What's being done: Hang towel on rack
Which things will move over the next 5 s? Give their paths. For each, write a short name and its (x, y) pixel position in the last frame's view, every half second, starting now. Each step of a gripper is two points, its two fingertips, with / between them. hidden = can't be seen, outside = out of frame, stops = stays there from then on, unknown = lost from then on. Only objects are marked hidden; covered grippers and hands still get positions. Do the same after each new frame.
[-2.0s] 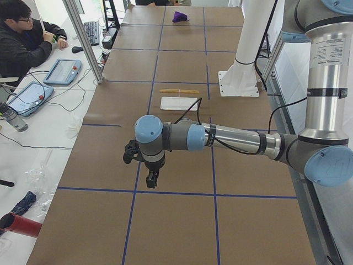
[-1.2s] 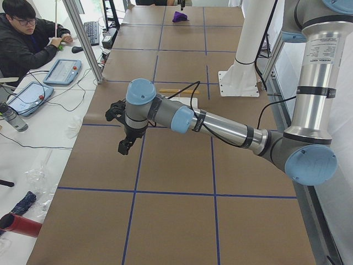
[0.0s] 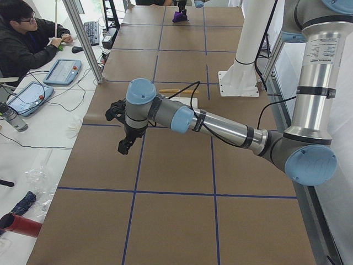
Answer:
purple towel: (180, 17) (177, 18) (174, 19) (167, 22) (157, 30) (159, 39) (161, 49) (161, 52) (161, 54) stops
robot's left gripper: (126, 152)/(139, 138) (125, 152)/(139, 137) (124, 151)/(138, 137) (120, 142)/(135, 129) (124, 116)/(132, 101) (138, 82)/(136, 66) (155, 61)/(148, 49) (159, 60)/(149, 50) (162, 56)/(151, 48) (163, 55)/(152, 47) (165, 54)/(154, 46)
robot's right gripper: (183, 20)/(180, 15) (182, 19)/(181, 18) (177, 16)/(176, 16) (164, 12)/(164, 12) (157, 17)/(157, 17) (156, 25)/(156, 25) (159, 34)/(159, 34) (160, 38)/(160, 38) stops

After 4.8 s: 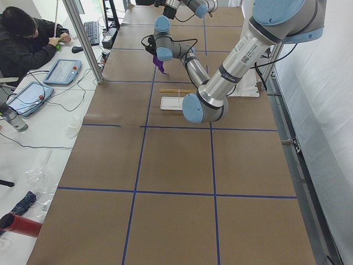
purple towel: (161, 56) (161, 57) (163, 60) (167, 66) (171, 73) (170, 83) (168, 91) (168, 96) stops
robot's left gripper: (165, 54)/(153, 47) (163, 51)/(158, 48) (160, 49)/(160, 49) (161, 50)/(161, 50) (167, 56)/(167, 56) (167, 70)/(167, 70) (164, 89)/(164, 89) (163, 99)/(163, 98) (162, 112)/(161, 99) (151, 140)/(157, 126) (141, 167)/(152, 152)
robot's right gripper: (159, 38)/(159, 38) (159, 38)/(159, 38) (160, 39)/(160, 39) (163, 39)/(163, 37) (166, 36)/(165, 31) (164, 27)/(160, 20) (163, 17)/(158, 11) (163, 15)/(158, 10) (164, 12)/(160, 7) (171, 5)/(169, 1) (176, 6)/(175, 2)

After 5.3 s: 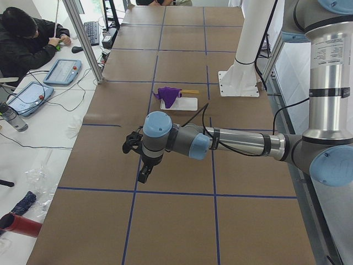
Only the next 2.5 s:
robot's left gripper: (145, 181)/(155, 164) (157, 196)/(164, 177) (161, 201)/(166, 181) (160, 199)/(166, 179) stops

